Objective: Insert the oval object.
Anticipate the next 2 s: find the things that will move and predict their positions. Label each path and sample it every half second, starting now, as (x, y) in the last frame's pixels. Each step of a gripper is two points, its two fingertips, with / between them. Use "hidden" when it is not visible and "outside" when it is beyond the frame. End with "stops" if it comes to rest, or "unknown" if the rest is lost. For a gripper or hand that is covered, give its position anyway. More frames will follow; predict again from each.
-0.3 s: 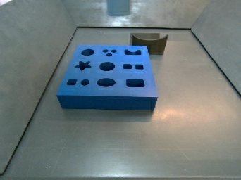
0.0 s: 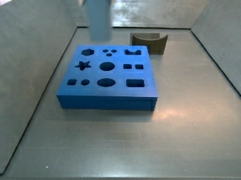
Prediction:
gray-blue oval peg: (99, 18) (104, 44) (110, 60) (105, 65) (102, 68)
robot gripper: (86, 12)/(112, 11) (90, 41)/(117, 41) (97, 58)/(122, 59) (93, 64)/(117, 64) (90, 67)/(114, 68)

